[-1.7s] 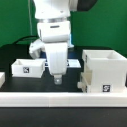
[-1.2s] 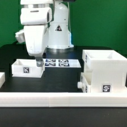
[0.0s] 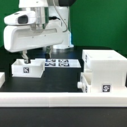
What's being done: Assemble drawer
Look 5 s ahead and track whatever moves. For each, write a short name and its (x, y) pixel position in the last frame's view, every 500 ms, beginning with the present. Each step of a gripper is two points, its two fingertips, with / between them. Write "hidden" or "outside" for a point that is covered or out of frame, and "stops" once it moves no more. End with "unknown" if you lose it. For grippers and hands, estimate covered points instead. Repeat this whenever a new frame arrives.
small white drawer with knob: (28, 68) (28, 68) (28, 68) (28, 68) (28, 68) (28, 68) (28, 68) (31, 67) (36, 66) (44, 64) (45, 65)
gripper: (29, 63)/(45, 59) (29, 62)/(48, 59) (30, 59)/(49, 58) (28, 60)/(47, 59) (32, 61)/(49, 61) (33, 68)/(50, 68) (35, 70)/(48, 69) (42, 70)/(43, 70) (47, 67)/(48, 67) (56, 63)/(58, 63) (56, 64)/(57, 64)

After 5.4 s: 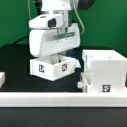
small white drawer with knob: (53, 67) (57, 68) (66, 69) (69, 69) (69, 72) (69, 72) (68, 71) (62, 71) (65, 71) (68, 73) (71, 73)
gripper: (58, 65)/(59, 65) (57, 66)/(57, 65) (58, 68)/(57, 67) (60, 68)/(60, 67) (60, 69)/(60, 69) (60, 69)/(60, 69) (59, 69)/(59, 69) (53, 69)/(53, 69) (57, 69)/(57, 69) (60, 71)/(60, 71) (62, 71)/(62, 70)

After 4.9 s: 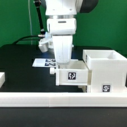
small white drawer with knob: (71, 73) (71, 73) (70, 72) (71, 71) (74, 72) (75, 72) (75, 72) (75, 72) (78, 72) stops
gripper: (62, 71)/(62, 70) (62, 71)/(62, 70) (63, 70)/(63, 69) (63, 69)/(63, 69) (66, 70)/(66, 69) (66, 70)/(65, 69) (65, 70)/(65, 70) (65, 70)/(65, 70) (68, 70)/(68, 70) (68, 70)/(68, 70) (71, 67)/(70, 62)

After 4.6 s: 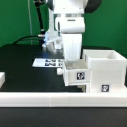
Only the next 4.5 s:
small white drawer with knob: (79, 72) (79, 72) (79, 72) (79, 72) (83, 72) (92, 72) (101, 72) stops
gripper: (68, 71)/(68, 69) (71, 63)/(70, 58) (55, 52)/(55, 48) (49, 69)/(48, 63) (56, 73)/(55, 66) (69, 73)/(68, 66) (76, 73)/(73, 66) (68, 75)/(66, 67) (65, 75)/(63, 67) (65, 75)/(63, 67)

